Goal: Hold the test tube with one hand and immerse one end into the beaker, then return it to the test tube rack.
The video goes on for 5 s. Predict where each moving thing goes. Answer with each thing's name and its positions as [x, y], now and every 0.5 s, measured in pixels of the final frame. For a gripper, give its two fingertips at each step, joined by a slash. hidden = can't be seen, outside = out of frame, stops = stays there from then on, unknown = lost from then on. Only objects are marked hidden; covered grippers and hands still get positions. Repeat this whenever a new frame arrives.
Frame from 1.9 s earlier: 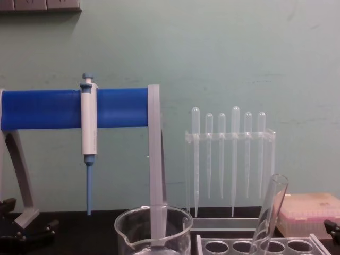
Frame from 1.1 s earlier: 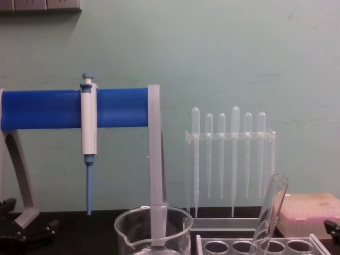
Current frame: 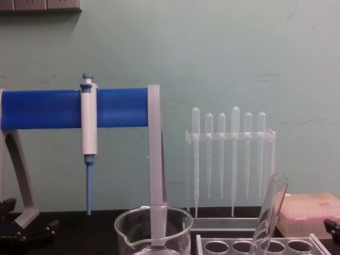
glass test tube: [262, 235] [262, 235] [262, 235] [262, 235] [262, 235] [262, 235] [262, 235] [263, 235] [265, 230] [265, 205] [266, 157]
robot's right gripper: [330, 227]/outside [329, 202]/outside [325, 230]/outside outside/[318, 215] [279, 242]/[294, 208] [247, 228]/[266, 199] [246, 227]/[265, 200] [250, 219]/[260, 204] [255, 215]/[260, 209] [255, 180]/[259, 174] [256, 125]/[259, 121]

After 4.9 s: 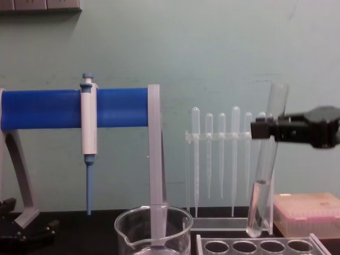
glass test tube: [267, 160] [264, 143] [262, 137] stops
robot's right gripper: [256, 133]/[260, 129] [251, 113]/[255, 109] [250, 109]/[253, 105] stops

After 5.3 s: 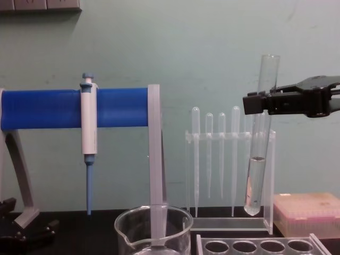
glass test tube: [261, 135] [261, 135] [261, 135] [261, 135] [261, 135] [261, 135] [252, 127] [222, 113] [175, 126] [161, 166] [157, 195]
robot's right gripper: [249, 108]/[253, 104] [249, 107]/[253, 104] [249, 107]/[253, 104] [249, 107]/[253, 104] [249, 107]/[253, 104] [249, 108]/[253, 104] [249, 107]/[252, 103] [210, 80]/[214, 77] [162, 95]/[166, 92] [148, 136]/[153, 131] [143, 171]/[147, 165]

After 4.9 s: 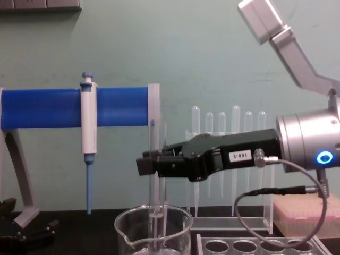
glass test tube: [157, 192] [159, 207] [161, 217] [163, 220] stops
robot's right gripper: [143, 166]/[148, 160] [144, 186]/[148, 180] [147, 197]/[152, 190] [149, 200]/[153, 193] stops

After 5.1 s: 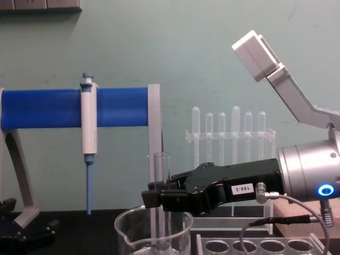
glass test tube: [163, 220] [163, 220] [163, 220] [163, 220] [163, 220] [163, 220] [163, 220] [163, 220] [163, 220] [162, 210] [161, 177]
robot's right gripper: [148, 199]/[153, 193] [148, 199]/[153, 192] [148, 199]/[153, 192] [148, 199]/[153, 192] [148, 199]/[153, 192] [148, 199]/[153, 193] [148, 199]/[153, 192] [148, 199]/[153, 192] [148, 199]/[153, 192] [147, 195]/[152, 188] [147, 153]/[152, 146]

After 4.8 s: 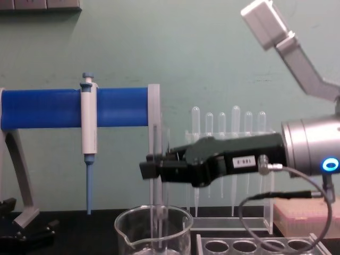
glass test tube: [160, 196] [161, 150] [178, 115] [225, 111] [262, 137] [261, 158] [260, 178] [257, 186] [254, 196] [252, 208] [251, 217]
robot's right gripper: [146, 172]/[151, 165] [148, 125]/[153, 119] [161, 84]/[166, 80] [214, 81]/[218, 76] [252, 111]/[256, 106] [254, 134]/[258, 128] [248, 153]/[252, 147] [245, 161]/[249, 155] [242, 170]/[246, 164] [238, 189]/[242, 182] [237, 197]/[242, 191]

